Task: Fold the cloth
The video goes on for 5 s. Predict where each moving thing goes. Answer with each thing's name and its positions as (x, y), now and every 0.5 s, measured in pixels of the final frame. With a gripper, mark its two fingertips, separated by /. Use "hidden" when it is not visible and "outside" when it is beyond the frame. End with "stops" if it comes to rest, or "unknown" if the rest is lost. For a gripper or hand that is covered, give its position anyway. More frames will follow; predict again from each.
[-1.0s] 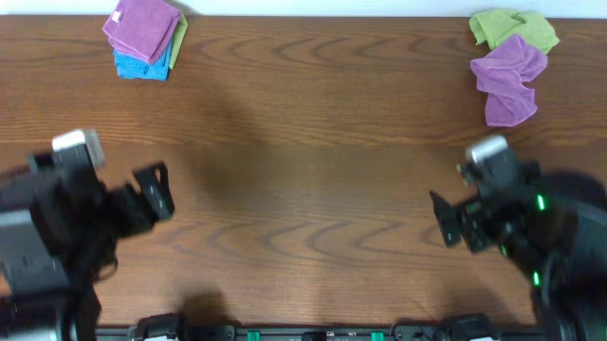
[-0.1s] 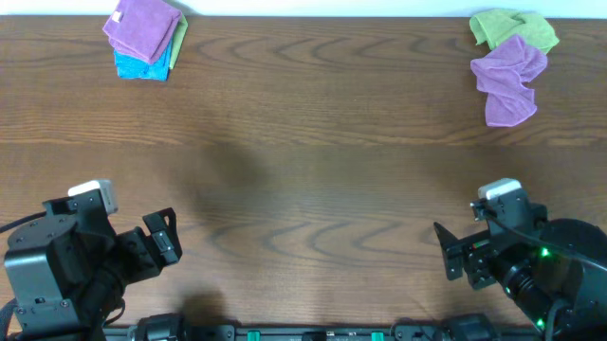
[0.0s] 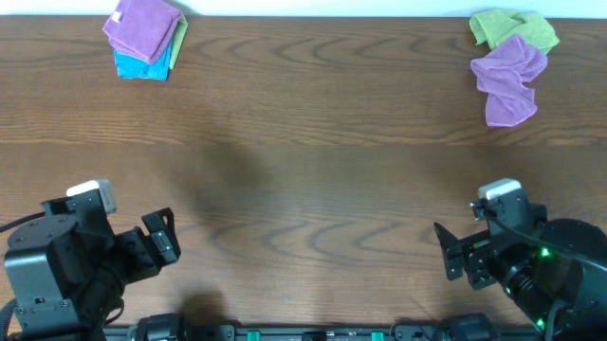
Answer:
left gripper: (96, 215)/(170, 208) (118, 194)/(182, 189) (149, 201)/(201, 195) (153, 199)/(204, 196) stops
right gripper: (434, 223)/(497, 206) (434, 223)/(497, 206) (434, 223)/(497, 206) (434, 223)/(497, 206) (434, 223)/(497, 206) (434, 222)/(496, 209) (433, 222)/(494, 214) (425, 227)/(481, 221) (421, 229)/(470, 227) (414, 233)/(461, 228) (413, 233)/(459, 228)

